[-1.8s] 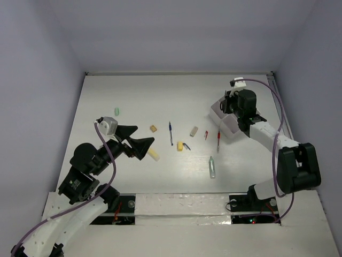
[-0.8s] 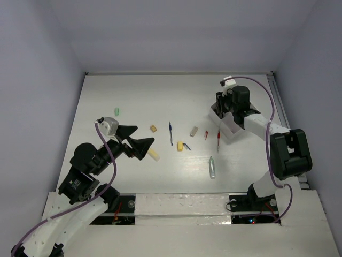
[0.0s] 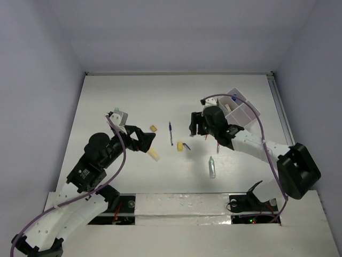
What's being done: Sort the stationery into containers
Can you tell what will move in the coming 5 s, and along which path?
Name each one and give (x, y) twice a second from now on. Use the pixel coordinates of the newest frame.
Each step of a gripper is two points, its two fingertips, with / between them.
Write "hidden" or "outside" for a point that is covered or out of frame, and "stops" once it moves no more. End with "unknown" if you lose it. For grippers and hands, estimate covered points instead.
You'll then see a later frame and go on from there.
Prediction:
robot's left gripper: (137, 127)/(155, 133) (135, 127)/(153, 132) (135, 127)/(153, 132) (134, 127)/(152, 134) (134, 127)/(152, 135) (134, 128)/(152, 135) (134, 128)/(152, 135) (134, 128)/(152, 136) (135, 128)/(152, 136) (133, 127)/(151, 135) (123, 125)/(142, 129)
robot's right gripper: (190, 126)/(201, 124) (187, 133)/(198, 133) (193, 128)/(195, 128) (232, 105)/(235, 105) (248, 108)/(251, 108) (248, 106)/(251, 106) (249, 104)/(251, 103) (251, 103)/(254, 102) (250, 104)/(256, 102) (228, 100)/(235, 99) (160, 123)/(166, 120)

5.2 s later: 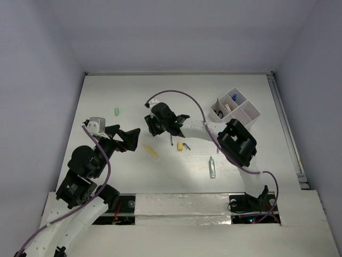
robot's left gripper: (120, 124)/(140, 128) (121, 124)/(141, 128) (122, 124)/(141, 128) (122, 125)/(141, 129) (122, 125)/(141, 131) (121, 125)/(140, 131) (122, 125)/(141, 131) (123, 125)/(142, 130) (126, 125)/(144, 131) (117, 121)/(136, 117) (107, 109)/(122, 104)
robot's right gripper: (151, 130)/(156, 126) (150, 129)/(156, 126) (159, 125)/(160, 125) (234, 101)/(236, 102) (251, 108)/(252, 108) (252, 108)/(254, 108) (250, 107)/(258, 107) (234, 112)/(240, 112) (203, 159)/(218, 159) (197, 158)/(212, 156) (194, 157)/(207, 154)

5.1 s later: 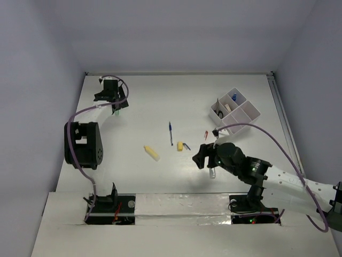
green highlighter cap: (116, 111) hidden hidden hidden hidden hidden (167, 134) hidden hidden hidden hidden
robot's left gripper: (108, 109)/(122, 105) (111, 112)/(120, 110) (115, 111)/(117, 110) (137, 105)/(139, 105) (157, 125)/(160, 124) (161, 129)/(163, 129) (158, 132)/(163, 130) (145, 113)/(161, 108) (149, 108)/(164, 107) (157, 102)/(166, 109) (155, 101)/(164, 108)
robot's right gripper: (193, 157)/(206, 153) (188, 158)/(201, 153) (187, 158)/(200, 153) (193, 153)/(206, 149) (201, 154)/(215, 151) (199, 159)/(213, 156) (186, 151)/(199, 147) (173, 144)/(179, 142) (157, 138)/(159, 138) (162, 137)/(162, 137) (169, 133)/(169, 133)

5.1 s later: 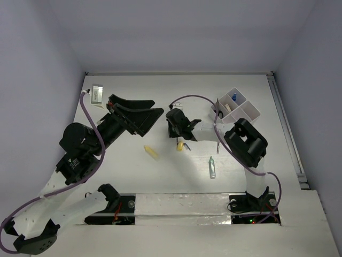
green highlighter: (212, 167) (212, 167) (212, 167) (212, 167) (212, 167) (213, 167) (195, 147) (180, 134) (169, 128) (165, 127) (152, 121)
robot's left gripper: (155, 100)/(164, 108) (143, 100)/(157, 105) (131, 102)/(149, 105) (139, 111)/(158, 115) (141, 120)/(160, 126) (143, 121)/(161, 126) (153, 125)/(165, 130) (163, 135)/(171, 139) (168, 137)/(172, 139) (166, 135)/(167, 136) (151, 128)/(153, 128)
robot's right gripper: (171, 132)/(171, 132) (170, 133)/(175, 132) (175, 124)/(187, 121) (195, 137)/(208, 136) (208, 162)/(225, 163) (211, 163)/(215, 163) (199, 143)/(202, 143) (174, 125)/(177, 125) (167, 122)/(170, 122) (163, 123)/(173, 122) (175, 123)/(187, 122)

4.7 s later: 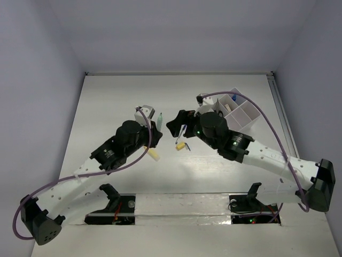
green highlighter cap: hidden (177, 129) (177, 129) (177, 129) (177, 129) hidden (177, 129) hidden (169, 113) (168, 111) (166, 110)
green highlighter: (159, 124) (148, 119) (148, 119) (148, 119) (149, 120) (149, 120) (149, 120) (154, 122) (161, 124) stops
robot's left gripper: (159, 132)/(161, 133) (149, 127)/(151, 128) (149, 127)/(151, 128) (149, 128)/(152, 128) (150, 128)/(152, 128) (150, 128)/(152, 128) (150, 128)/(152, 129) (157, 130)/(158, 131) (163, 132)/(165, 133) stops
robot's right gripper: (167, 123)/(183, 121) (181, 124)/(184, 124) (174, 122)/(181, 122) (175, 125)/(183, 125) (175, 126)/(182, 126) (174, 127)/(181, 127) (175, 127)/(179, 126) (174, 112)/(178, 112) (168, 107)/(171, 107) (166, 104)/(169, 104) (164, 100)/(168, 100)

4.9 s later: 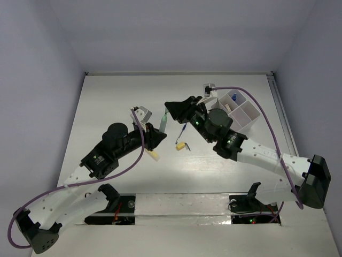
green highlighter: (163, 125) (163, 125) (163, 124) (163, 124) (162, 124) (160, 126) (159, 128) (160, 132) (160, 135) hidden hidden
robot's left gripper: (164, 132)/(166, 134) (164, 132)/(166, 134) (164, 133)/(165, 134) (163, 132)/(165, 133) (163, 131)/(164, 133) (160, 133)/(162, 134) (160, 135)/(162, 136) (157, 138)/(159, 139) (156, 144)/(158, 145) (153, 127)/(165, 136) (147, 129)/(163, 139)
robot's right gripper: (166, 102)/(169, 102) (161, 104)/(164, 103) (162, 103)/(166, 103) (164, 102)/(168, 101) (161, 107)/(164, 106) (159, 111)/(162, 110) (157, 114)/(160, 113) (156, 120)/(158, 120) (157, 125)/(160, 126) (193, 106)/(196, 107) (243, 93)/(247, 96)

